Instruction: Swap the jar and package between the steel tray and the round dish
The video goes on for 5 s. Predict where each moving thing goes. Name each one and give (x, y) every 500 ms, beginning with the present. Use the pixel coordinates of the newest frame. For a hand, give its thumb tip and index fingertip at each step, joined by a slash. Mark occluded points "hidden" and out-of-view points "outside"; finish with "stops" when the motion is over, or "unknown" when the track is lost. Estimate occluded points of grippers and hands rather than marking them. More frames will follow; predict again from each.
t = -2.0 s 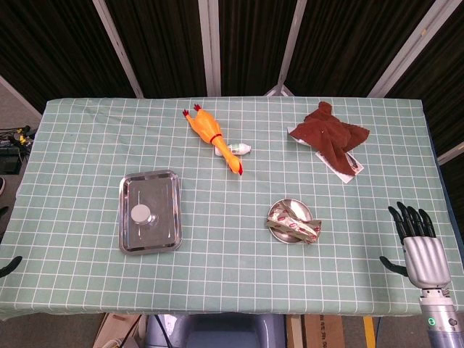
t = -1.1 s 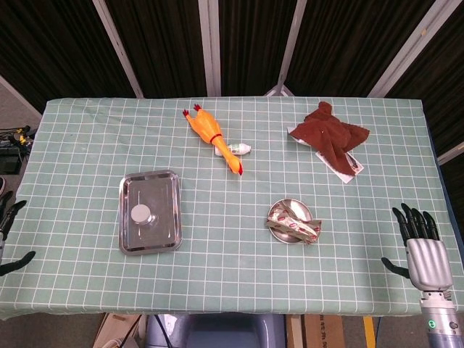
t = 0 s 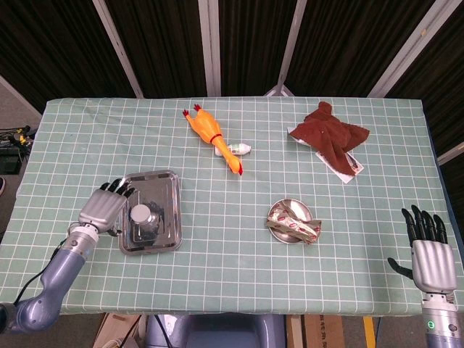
small white-lidded jar: (143, 215) (143, 215) (143, 215) (143, 221) (143, 222) (154, 209) (202, 197) (226, 199) stops
left robot hand: (120, 232)/(134, 189) (130, 235)/(146, 194) (133, 236)/(150, 197) (136, 235)/(152, 201) (136, 233)/(150, 201) (152, 220)/(162, 194) (199, 209)/(210, 182) (224, 210)/(235, 183) (222, 205)/(234, 174) (193, 193)/(203, 155) (156, 190)/(165, 148)
right robot hand: (389, 259)/(402, 210) (389, 258)/(404, 210) (389, 257)/(405, 209) (390, 257)/(407, 208) (389, 256)/(408, 207) (389, 255)/(409, 207) (394, 253)/(414, 206) (401, 251)/(422, 204) (389, 254)/(406, 207) (347, 255)/(356, 208) (303, 246)/(302, 202)

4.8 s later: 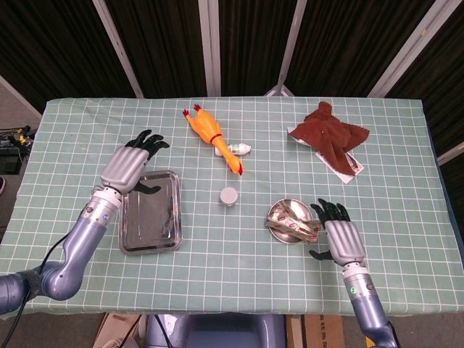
gold and red foil package: (294, 223) (294, 223) (293, 222) (292, 221) (280, 221) (248, 229) (224, 236) (224, 236) (227, 240) stops
left robot hand: (160, 188)/(169, 146) (149, 193)/(159, 151) (147, 191)/(156, 150) (135, 190)/(144, 149) (99, 195)/(105, 153) (78, 201)/(82, 158) (74, 204)/(79, 162) (80, 209)/(87, 167) (106, 221)/(117, 180) (149, 239)/(165, 200) (188, 251)/(207, 215)
right robot hand: (310, 252)/(312, 205) (291, 237)/(287, 196) (295, 237)/(292, 202) (296, 235)/(294, 211) (286, 234)/(285, 216) (255, 243)/(254, 224) (231, 248)/(228, 228) (234, 246)/(228, 219) (262, 245)/(255, 204) (301, 230)/(298, 185) (314, 223)/(314, 177)

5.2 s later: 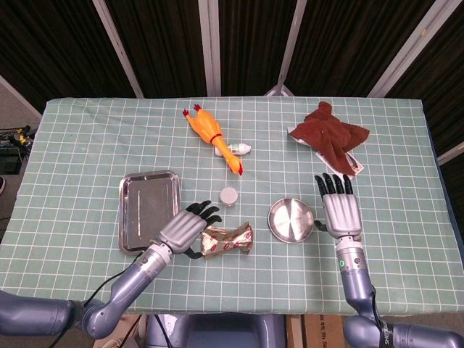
gold and red foil package: (227, 240) (227, 240) (230, 237) (215, 220) (153, 198) (128, 200) (136, 213) stops
left robot hand: (202, 254)/(221, 219) (218, 257)/(237, 223) (220, 249)/(236, 226) (205, 228)/(219, 208) (140, 210)/(152, 188) (115, 210)/(124, 185) (121, 218)/(129, 192) (130, 218)/(137, 187) (114, 197)/(117, 162) (81, 184)/(77, 144) (67, 182)/(62, 142)
right robot hand: (315, 222)/(315, 176) (321, 220)/(323, 173) (326, 219)/(330, 173) (323, 217)/(328, 171) (322, 218)/(327, 172) (319, 219)/(322, 174) (310, 221)/(311, 175) (311, 222)/(312, 176) (293, 229)/(290, 183) (254, 238)/(246, 194) (236, 226)/(228, 188)

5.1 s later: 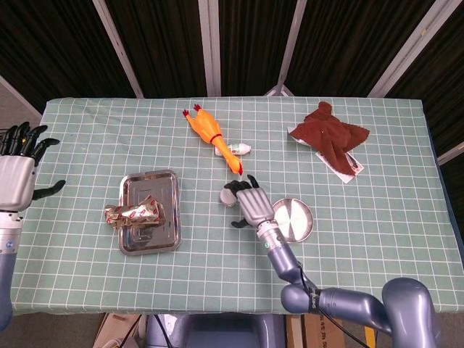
small white-lidded jar: (228, 197) (228, 197) (228, 197) (229, 197) (230, 197) (250, 189) (290, 201) (298, 211) (296, 218) (290, 216) (298, 215)
left robot hand: (65, 182)/(59, 141) (59, 180)/(52, 139) (56, 179)/(49, 138) (56, 179)/(48, 139) (57, 179)/(48, 139) (67, 183)/(60, 143) (79, 186)/(74, 148) (78, 188)/(73, 149) (78, 190)/(74, 152) (79, 191)/(75, 153) (81, 195)/(77, 157)
right robot hand: (232, 223)/(225, 186) (228, 215)/(222, 184) (226, 210)/(223, 185) (226, 208)/(224, 185) (226, 207)/(224, 184) (246, 201)/(245, 177) (286, 212)/(287, 188) (293, 222)/(295, 198) (292, 228)/(293, 206) (294, 233)/(290, 203) (317, 228)/(316, 191)

